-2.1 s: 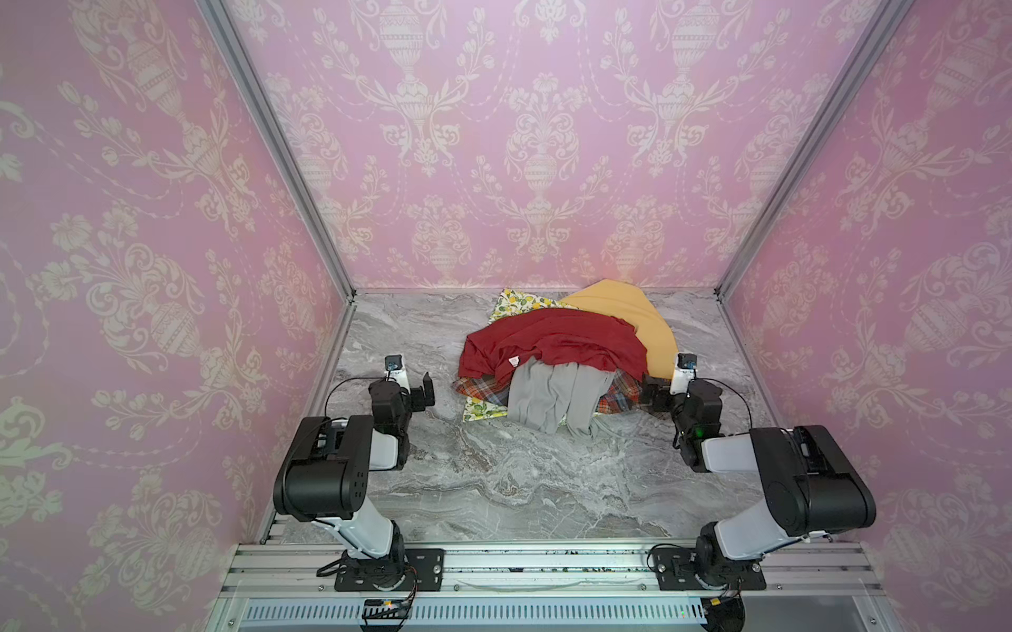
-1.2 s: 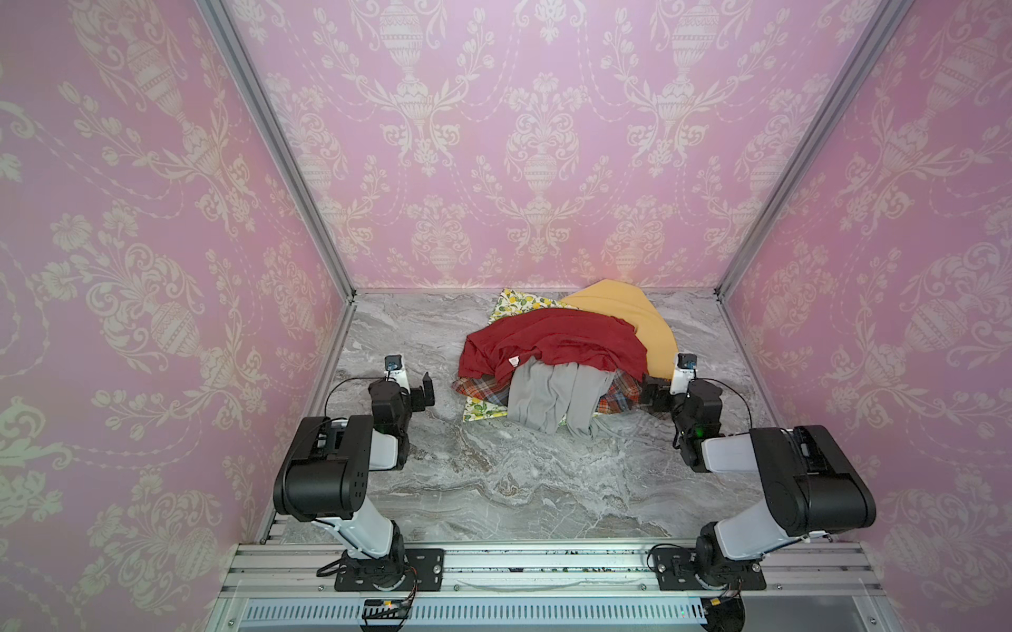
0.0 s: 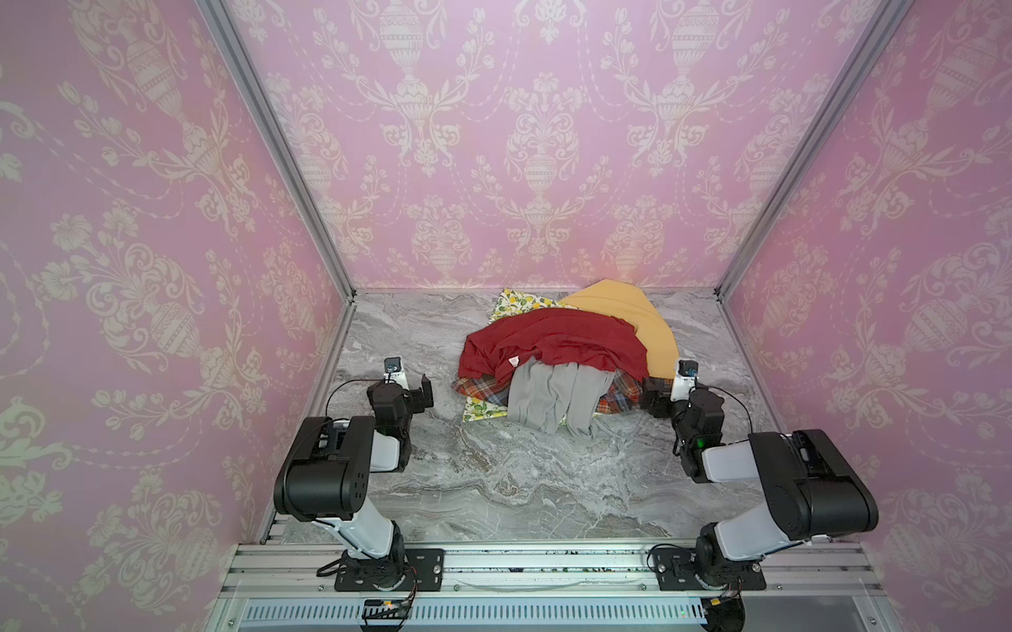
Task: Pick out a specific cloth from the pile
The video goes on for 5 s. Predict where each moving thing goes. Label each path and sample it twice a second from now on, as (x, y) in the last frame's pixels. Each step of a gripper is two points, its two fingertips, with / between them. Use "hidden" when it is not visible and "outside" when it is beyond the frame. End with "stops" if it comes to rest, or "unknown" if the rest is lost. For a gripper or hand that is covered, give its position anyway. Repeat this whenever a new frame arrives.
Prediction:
robot's left gripper: (386, 381)/(424, 377) (385, 365)/(425, 360) (369, 316)/(415, 305) (457, 353)/(496, 359) (506, 392)/(540, 405) (525, 396)/(551, 404) (547, 395)/(566, 402) (545, 398)/(571, 407) (555, 392)/(579, 402) (566, 391)/(577, 395) (574, 387)/(575, 387)
robot's right gripper: (644, 378)/(682, 378) (650, 372)/(691, 372) (646, 352)/(690, 351) (623, 359)/(664, 356) (599, 382)/(634, 384) (581, 389)/(610, 394) (566, 390)/(590, 398) (551, 379)/(571, 390) (551, 373)/(570, 387) (556, 364)/(572, 382) (559, 361)/(574, 379)

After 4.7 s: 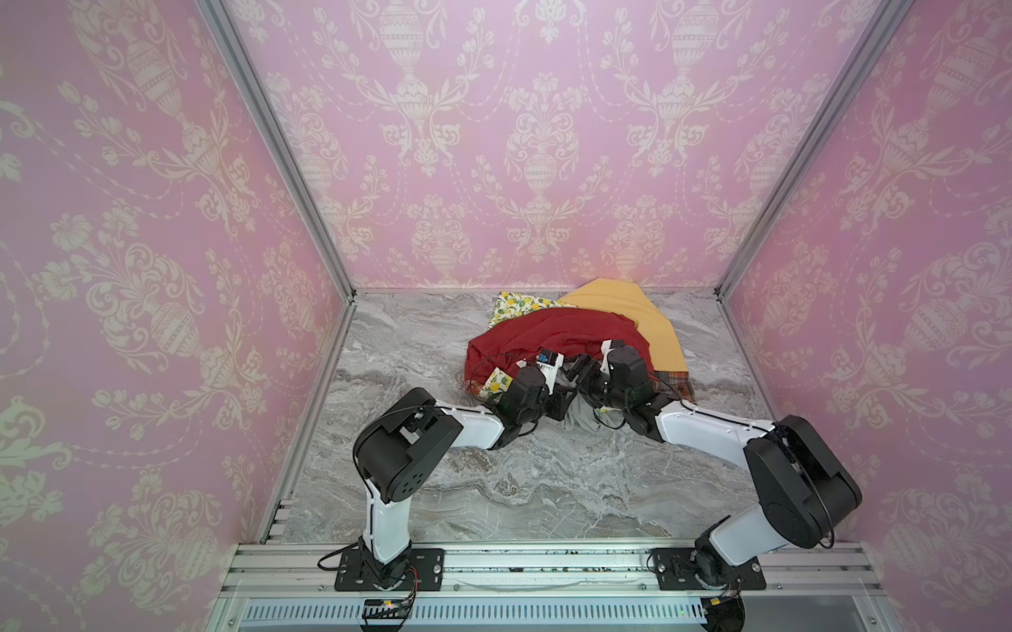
grey cloth: (571, 390) (574, 389) (576, 384) (578, 369) (577, 345) (576, 330) (566, 305) (544, 286) (531, 287) (486, 312) (396, 327)
plaid cloth: (580, 381) (583, 380) (584, 377) (587, 369) (588, 361) (583, 370) (577, 381) stops
robot's left gripper: (568, 390)/(577, 393) (575, 384)/(576, 385) (575, 377)/(577, 378) (583, 344)/(584, 344) (572, 303)/(573, 303) (582, 251)/(583, 252) (567, 211)/(569, 211) (526, 173)/(528, 173) (523, 189)/(525, 190) (465, 226)/(467, 226) (364, 249)/(366, 248)
robot's right gripper: (557, 362)/(573, 381) (562, 360)/(579, 380) (593, 358)/(618, 379) (627, 360)/(660, 379) (630, 368)/(665, 384) (629, 368)/(666, 383) (620, 371)/(656, 383) (580, 384)/(616, 381) (544, 398)/(559, 391) (514, 327)/(516, 326) (391, 296)/(394, 294)

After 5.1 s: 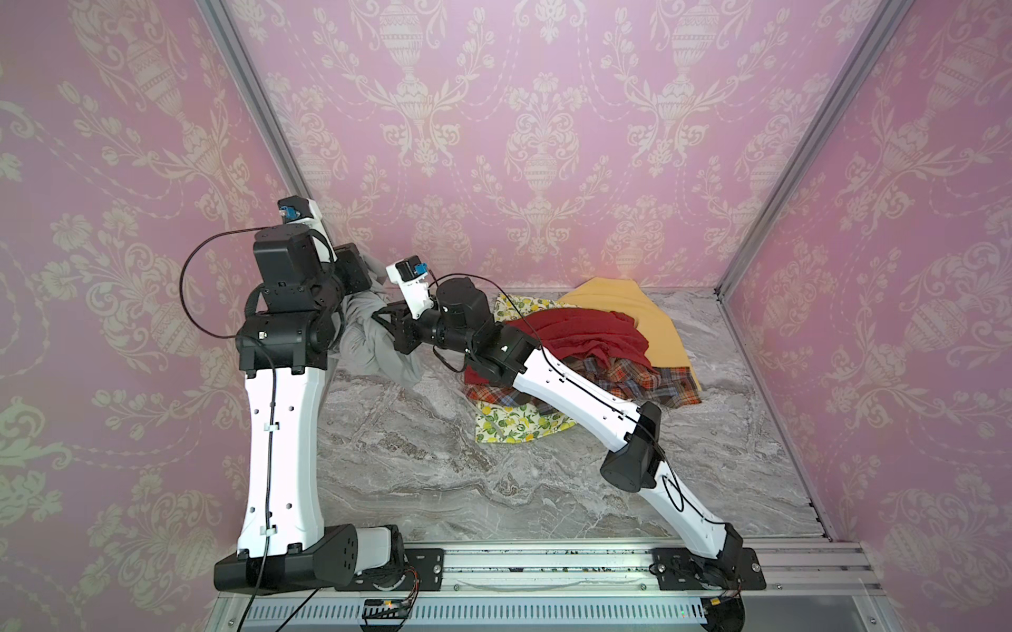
grey cloth: (368, 329) (417, 378) (415, 412) (409, 425) (402, 432) (398, 408) (396, 375) (389, 347) stops
robot's left gripper: (348, 253)/(350, 253) (392, 319)/(393, 318) (404, 371)/(405, 370) (372, 345)/(373, 344) (395, 412)/(400, 408) (406, 435)/(420, 421) (419, 364)/(429, 349) (416, 341)/(420, 323) (418, 338)/(429, 306) (414, 304)/(441, 279) (406, 338)/(445, 334)
robot's right gripper: (374, 310)/(376, 308) (428, 369)/(429, 368) (430, 417)/(432, 416) (392, 417)/(406, 408) (448, 420)/(474, 402) (505, 400)/(537, 383) (550, 390)/(584, 380) (567, 385)/(602, 378) (588, 383)/(624, 375) (623, 378)/(665, 371) (641, 374)/(684, 374)

